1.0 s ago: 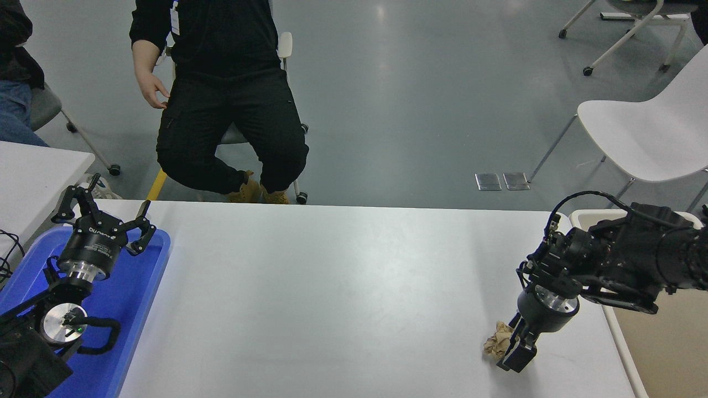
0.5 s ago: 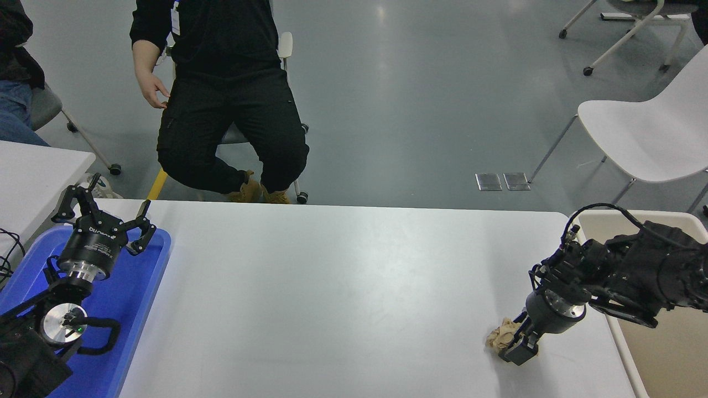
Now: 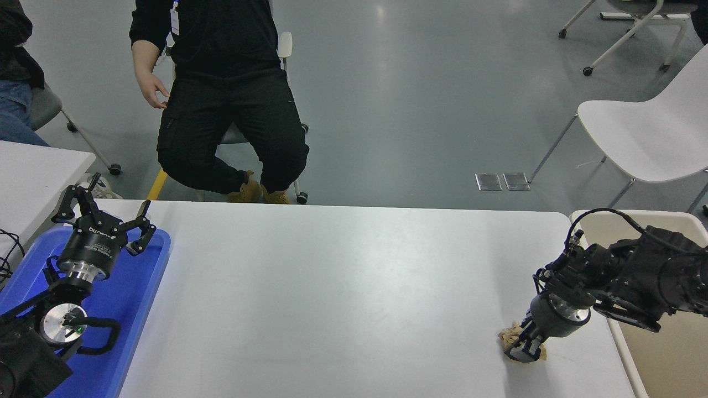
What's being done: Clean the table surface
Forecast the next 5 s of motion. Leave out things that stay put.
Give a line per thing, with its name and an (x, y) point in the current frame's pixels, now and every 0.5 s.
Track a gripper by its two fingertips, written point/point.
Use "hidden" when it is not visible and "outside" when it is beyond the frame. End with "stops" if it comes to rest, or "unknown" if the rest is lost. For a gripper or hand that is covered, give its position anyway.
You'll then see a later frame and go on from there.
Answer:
crumpled brown paper ball: (521, 342) (513, 303) (479, 186) (545, 102) (629, 112) (704, 136) (707, 198) (704, 255) (692, 282) (686, 290) hidden
right gripper: (513, 355)/(518, 341) (505, 311)/(508, 300) (469, 186)/(468, 180) (539, 96)/(541, 89) outside outside outside outside (701, 283)/(698, 268) (696, 290)/(694, 273) (703, 306)/(698, 260)

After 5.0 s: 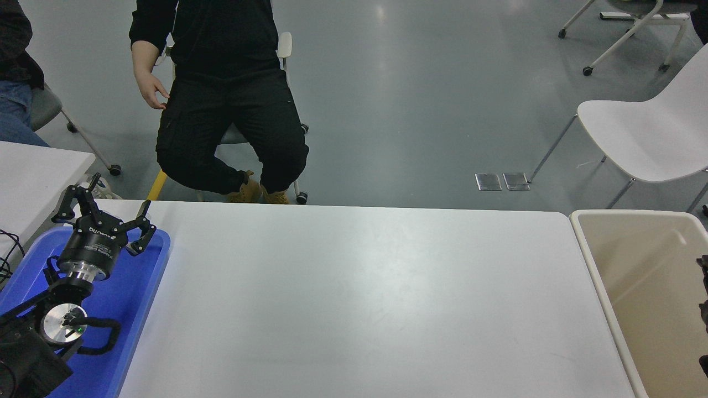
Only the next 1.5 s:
right gripper: (704, 306)/(698, 260) (706, 181)/(707, 144) (673, 138)/(704, 96) (609, 134)/(653, 95)

